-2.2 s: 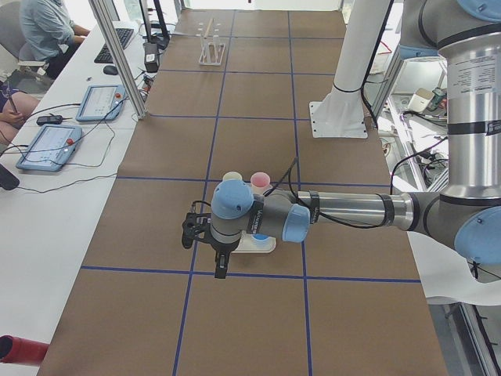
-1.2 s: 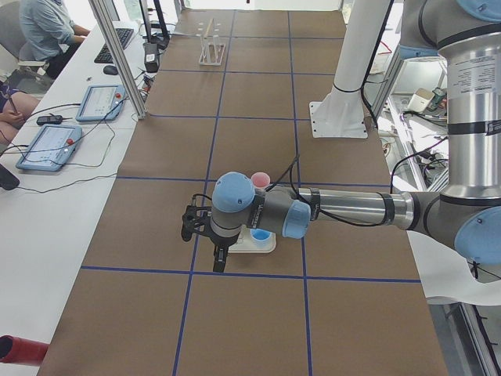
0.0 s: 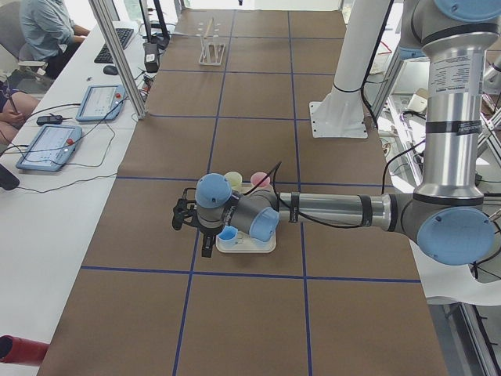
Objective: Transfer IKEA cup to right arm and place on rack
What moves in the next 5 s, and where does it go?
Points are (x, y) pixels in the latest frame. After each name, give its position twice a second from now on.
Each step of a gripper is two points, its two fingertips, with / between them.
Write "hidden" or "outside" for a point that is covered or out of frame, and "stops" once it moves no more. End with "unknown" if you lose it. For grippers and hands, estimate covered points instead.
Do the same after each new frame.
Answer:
light blue cup: (228, 236) (228, 236) (228, 236) (228, 236) (223, 237) (218, 238) (200, 234) (164, 222) (168, 176) (182, 141) (197, 106)
robot's left gripper: (209, 251)/(214, 226) (216, 251)/(220, 226) (220, 251)/(225, 227) (225, 250)/(230, 227) (227, 247)/(230, 237) (228, 240)/(228, 239) (204, 247)/(204, 247) (169, 232)/(169, 232) (177, 181)/(177, 181) (198, 145)/(198, 145) (208, 114)/(207, 113)
robot's right gripper: (241, 6)/(240, 2) (240, 5)/(240, 2) (239, 6)/(239, 2) (239, 6)/(239, 3) (239, 6)/(239, 3) (239, 6)/(239, 3) (236, 5)/(235, 2) (226, 15)/(225, 12) (216, 26)/(217, 23) (211, 35)/(211, 33) (211, 45)/(213, 48)

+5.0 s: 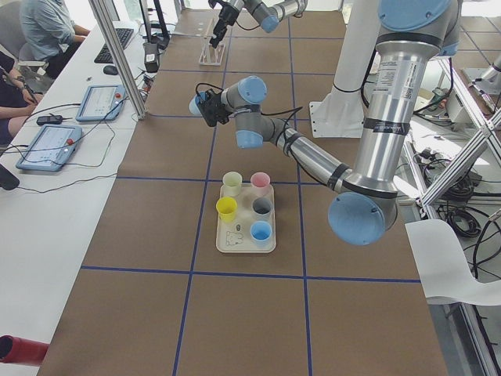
light blue cup: (197, 105) (200, 80) (203, 55) (206, 48) (210, 44) (214, 43) (217, 42) (219, 42) (221, 42) (215, 37) (207, 31)
robot's left gripper: (208, 112)/(207, 112) (211, 79)/(211, 79) (212, 62)/(211, 61) (214, 55)/(214, 55) (218, 50)/(218, 50) (222, 49)/(222, 49) (224, 48)/(224, 47) (226, 47)/(226, 47) (227, 47)/(227, 47) (229, 47)/(227, 45) (235, 52)/(223, 41)
robot's right gripper: (211, 45)/(213, 48) (216, 43)/(219, 54) (215, 35)/(218, 51) (215, 28)/(218, 47) (216, 27)/(219, 48) (218, 29)/(221, 50) (216, 31)/(219, 51) (214, 32)/(218, 52) (214, 33)/(217, 52) (213, 36)/(216, 51) (207, 29)/(209, 44)

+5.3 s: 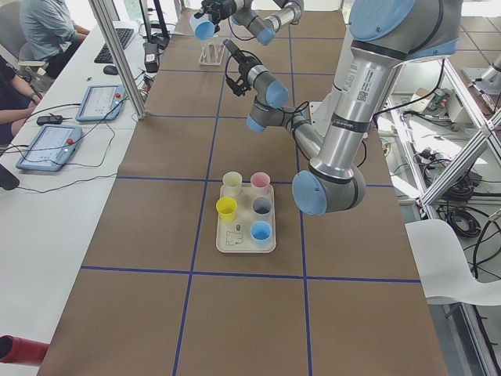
light blue cup: (202, 27) (189, 19) (189, 13) (203, 8) (216, 2) (218, 7) (217, 12) (218, 15) (219, 17) stops
robot's left gripper: (236, 57)/(225, 42) (233, 83)/(228, 63) (216, 106)/(214, 81) (203, 141)/(205, 115) (205, 167)/(209, 140) (206, 172)/(210, 146) stops
robot's right gripper: (195, 19)/(198, 34) (180, 15)/(184, 23) (181, 9)/(184, 11) (196, 6)/(199, 2) outside (216, 10)/(216, 2) (215, 16)/(215, 8) (215, 19)/(215, 12) stops

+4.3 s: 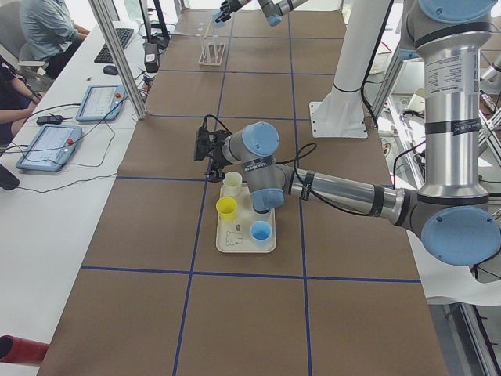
light blue cup: (219, 19) (219, 19) (220, 25) (222, 31) stops
robot's left gripper: (207, 173)/(210, 147) (207, 173)/(210, 147) (207, 173)/(210, 147) (206, 175)/(209, 149) (204, 194)/(209, 169) (206, 220)/(214, 198) (214, 220)/(222, 200) (213, 223)/(220, 206) (216, 222)/(223, 206) (219, 222)/(224, 210) (224, 216)/(225, 216)

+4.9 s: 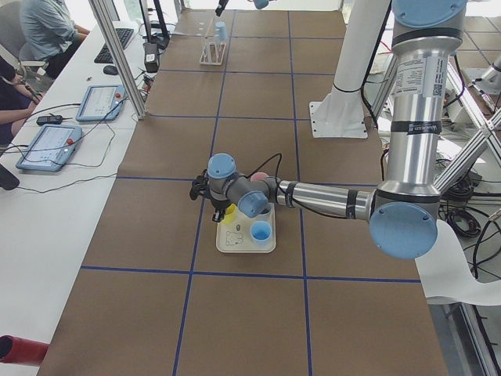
yellow cup: (227, 213) (212, 192) (197, 171) (188, 147) (191, 115) (194, 84) (198, 63) (205, 56) (212, 50) (221, 45) (223, 43)
robot's left gripper: (222, 220)/(224, 214) (232, 207)/(232, 207) (208, 187)/(208, 186) (189, 151)/(189, 150) (194, 117)/(193, 117) (202, 87)/(202, 87) (208, 64)/(208, 63) (209, 60)/(209, 59) (221, 55)/(220, 55) (229, 50)/(229, 50) (232, 47)/(231, 47)
robot's right gripper: (216, 14)/(217, 17) (217, 14)/(218, 17) (216, 15)/(218, 18) (214, 18)/(216, 23) (208, 22)/(212, 30) (209, 19)/(214, 33) (216, 22)/(220, 39) (219, 25)/(223, 43) (220, 27)/(224, 45) stops

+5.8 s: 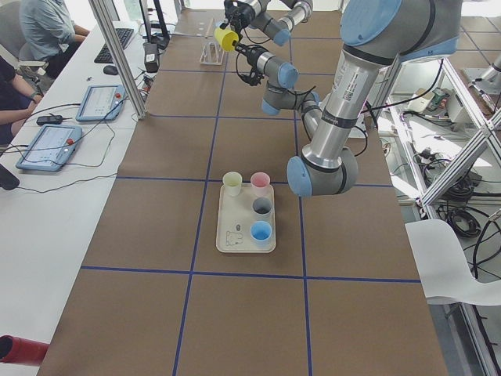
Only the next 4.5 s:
yellow cup: (226, 39) (225, 37) (224, 35) (215, 26) (202, 15) (193, 11) (190, 10) stops
robot's left gripper: (234, 43)/(234, 43) (237, 44)/(237, 43) (242, 44)/(233, 40) (247, 46)/(235, 36) (249, 62)/(238, 45) (245, 86)/(236, 65) (240, 116)/(235, 94) (234, 142)/(233, 120) (227, 164)/(229, 143) (226, 166)/(228, 145)
robot's right gripper: (221, 30)/(225, 48) (220, 32)/(223, 47) (217, 32)/(220, 45) (206, 21)/(209, 34) (191, 10)/(194, 20) (185, 12)/(187, 14) (181, 10)/(182, 6) (180, 9)/(181, 2) (184, 11)/(184, 3) (186, 12)/(186, 5)

